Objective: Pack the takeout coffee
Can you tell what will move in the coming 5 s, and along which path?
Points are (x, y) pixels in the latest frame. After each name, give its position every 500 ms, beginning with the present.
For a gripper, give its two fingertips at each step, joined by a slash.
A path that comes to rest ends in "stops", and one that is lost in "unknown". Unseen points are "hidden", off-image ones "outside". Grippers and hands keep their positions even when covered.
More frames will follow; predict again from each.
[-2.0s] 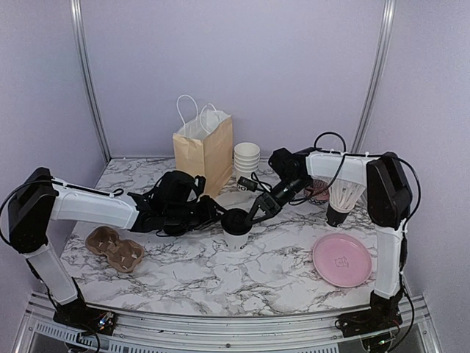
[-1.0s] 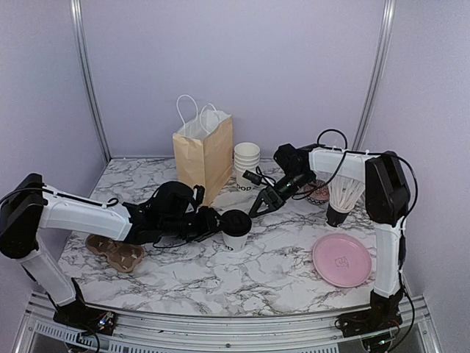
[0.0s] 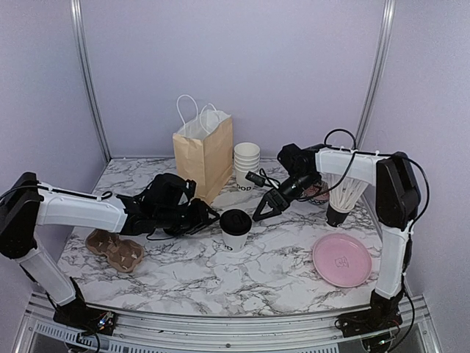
white paper cup with black lid: (236, 230) (237, 230) (238, 229) (239, 230) (241, 233) (242, 235) (242, 235) (241, 235) (243, 237) (247, 241) (249, 232)
robot's left gripper: (212, 222)/(219, 217) (218, 222)/(223, 219) (221, 221)/(224, 219) (222, 220)/(225, 218) (210, 235)/(217, 232) (200, 228)/(209, 224) (219, 225)/(226, 220) (223, 227)/(228, 223) (220, 227)/(224, 224) (222, 230)/(231, 226) (191, 205)/(203, 198)
robot's right gripper: (254, 220)/(257, 217) (248, 219)/(251, 216) (245, 219)/(248, 219) (245, 218)/(248, 218) (249, 210)/(253, 208) (253, 212)/(257, 208) (258, 223)/(262, 219) (254, 226)/(256, 223) (251, 225)/(254, 225) (257, 213)/(260, 206) (250, 244)/(248, 218)

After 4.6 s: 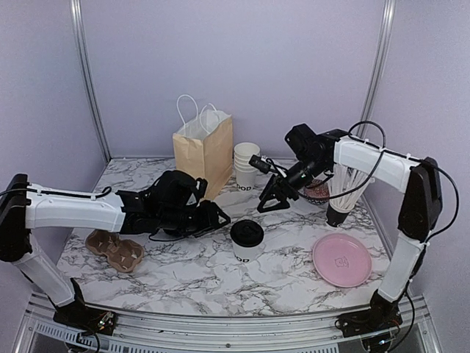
white paper cup with black lid: (247, 241) (250, 229) (254, 216) (259, 205) (266, 198) (273, 191) (278, 187) stops
robot's left gripper: (219, 225)/(229, 221) (186, 208)/(198, 202) (181, 215)/(193, 209) (180, 218)/(193, 213) (181, 220)/(193, 215) (181, 220)/(194, 215) (182, 224)/(194, 218) (184, 224)/(196, 218) (186, 226)/(197, 221) stops
robot's right gripper: (259, 211)/(261, 201) (249, 244)/(249, 219) (245, 236)/(245, 218) (269, 188)/(277, 175) (274, 184)/(288, 172) (263, 152)/(274, 140) (242, 161)/(251, 149) (245, 159)/(247, 154) (245, 160)/(248, 155) (243, 163)/(244, 161) (245, 159)/(245, 159)

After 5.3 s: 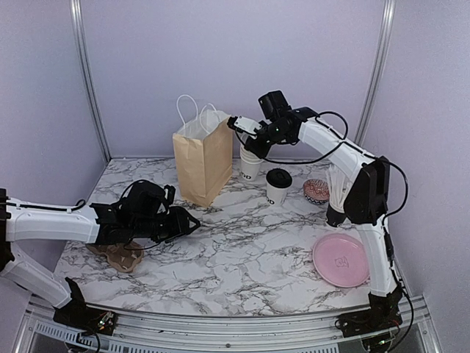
stack of white paper cups: (251, 158) (254, 159) (249, 163) (251, 162) (251, 167) (253, 174) hidden hidden (252, 170) stops
white paper cup with black lettering: (253, 150) (256, 150) (252, 153) (253, 153) (253, 152) (254, 154) (252, 168) (247, 192) (239, 235) (236, 255) (236, 256)
robot's left gripper: (187, 229)/(199, 224) (189, 230)/(201, 225) (193, 231)/(204, 227) (195, 234)/(207, 230) (196, 235)/(208, 230) (196, 236)/(208, 231) (190, 224)/(203, 221) (162, 203)/(178, 207) (161, 209)/(177, 215) (175, 209)/(187, 214) (179, 215)/(188, 219)
robot's right gripper: (246, 149)/(247, 148) (251, 147)/(251, 147) (249, 148)/(249, 148) (250, 149)/(250, 149) (251, 148)/(251, 148) (252, 145)/(252, 144) (253, 127)/(253, 127) (247, 248)/(247, 248) (241, 267)/(241, 266) (248, 261)/(242, 243) (262, 247)/(258, 229)

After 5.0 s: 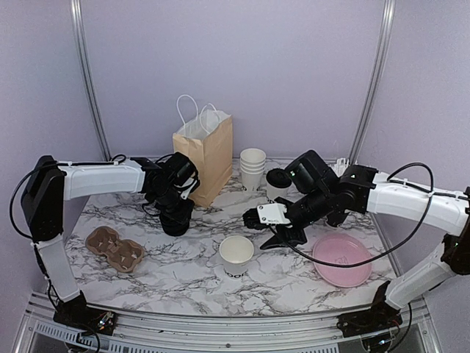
black plastic lid: (175, 218) (175, 218) (179, 197) (186, 161) (198, 163) (206, 163) (207, 165) (207, 166) (211, 174) (229, 193) (243, 233)
robot's left gripper: (179, 215)/(188, 220) (181, 219)/(184, 221) (181, 212)/(183, 213) (192, 160)/(193, 160) (208, 163)/(208, 163) (212, 165)/(212, 165) (213, 167)/(214, 167) (213, 166)/(214, 166) (208, 170)/(214, 172) (167, 182)/(183, 189) (160, 192)/(176, 200)
robot's right gripper: (262, 247)/(258, 229) (261, 247)/(257, 230) (260, 249)/(256, 232) (257, 177)/(263, 162) (229, 171)/(224, 164) (221, 164)/(212, 161) (216, 161)/(207, 161) (216, 162)/(207, 163) (217, 170)/(210, 169) (230, 201)/(230, 186) (248, 242)/(243, 224)

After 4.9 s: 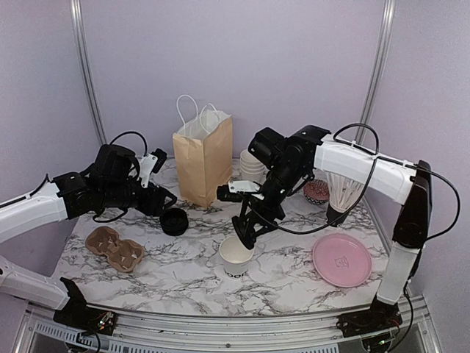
black plastic lid: (243, 232) (244, 240) (243, 236) (245, 236) (247, 235) (247, 235) (246, 240) (245, 243) (234, 252) (238, 254) (238, 254)
robot's left gripper: (160, 192)/(176, 200) (161, 192)/(177, 200) (162, 192)/(177, 200) (163, 193)/(177, 200) (163, 193)/(177, 201) (164, 194)/(178, 202) (165, 195)/(179, 203) (165, 196)/(180, 204) (166, 197)/(181, 205) (180, 215)/(194, 215) (208, 245)/(221, 242)
robot's right gripper: (247, 238)/(242, 221) (247, 247)/(243, 229) (245, 243)/(241, 224) (248, 243)/(244, 224) (250, 241)/(246, 222) (250, 242)/(246, 222) (248, 248)/(243, 228) (248, 250)/(242, 230) (245, 257)/(238, 230) (257, 228)/(258, 204) (264, 244)/(265, 235)

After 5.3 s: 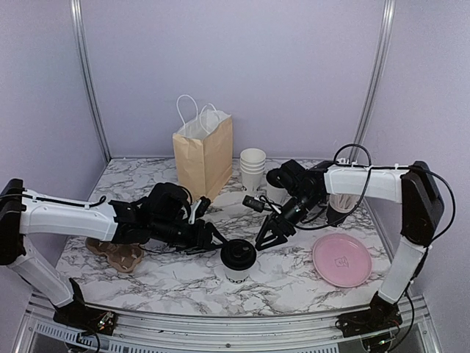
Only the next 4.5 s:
white paper cup with black lettering: (238, 263) (236, 263) (233, 263) stops
black plastic lid: (238, 254) (236, 255) (232, 255) stops
robot's left gripper: (216, 248)/(227, 245) (220, 248)/(228, 246) (220, 245)/(226, 244) (216, 235)/(230, 236) (196, 246)/(205, 244) (207, 245)/(215, 242) (210, 248)/(217, 246) (212, 247)/(217, 246) (208, 242)/(219, 241) (197, 254)/(210, 250)
robot's right gripper: (257, 248)/(257, 243) (253, 251)/(253, 247) (250, 255)/(252, 251) (251, 248)/(252, 242) (249, 245)/(250, 239) (248, 248)/(249, 244) (248, 252)/(249, 248) (246, 255)/(247, 252) (252, 245)/(253, 240) (251, 238)/(253, 233)

